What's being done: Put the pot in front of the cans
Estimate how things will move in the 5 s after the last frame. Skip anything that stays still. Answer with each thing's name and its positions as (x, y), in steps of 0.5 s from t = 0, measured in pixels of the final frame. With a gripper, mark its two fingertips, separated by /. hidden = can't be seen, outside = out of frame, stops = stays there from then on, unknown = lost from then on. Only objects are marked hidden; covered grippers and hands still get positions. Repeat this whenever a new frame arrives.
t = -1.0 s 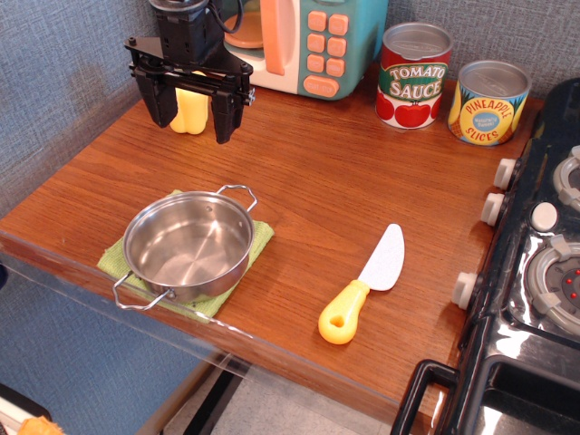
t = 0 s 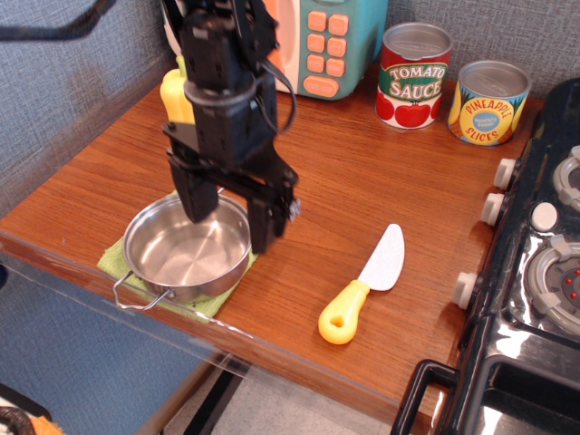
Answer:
small steel pot: (188, 247) (188, 247) (188, 247) (187, 245) (210, 216) (273, 162) (336, 163) (356, 157) (359, 160) stops
black robot gripper: (198, 220)/(260, 252) (197, 264)/(255, 300) (202, 279)/(244, 307) (213, 275)/(234, 294) (243, 241)/(257, 256) (310, 181)/(323, 195) (368, 185)/(380, 198) (383, 180)/(400, 194) (378, 171)/(422, 192) (312, 173)/(369, 201) (277, 186)/(336, 217)

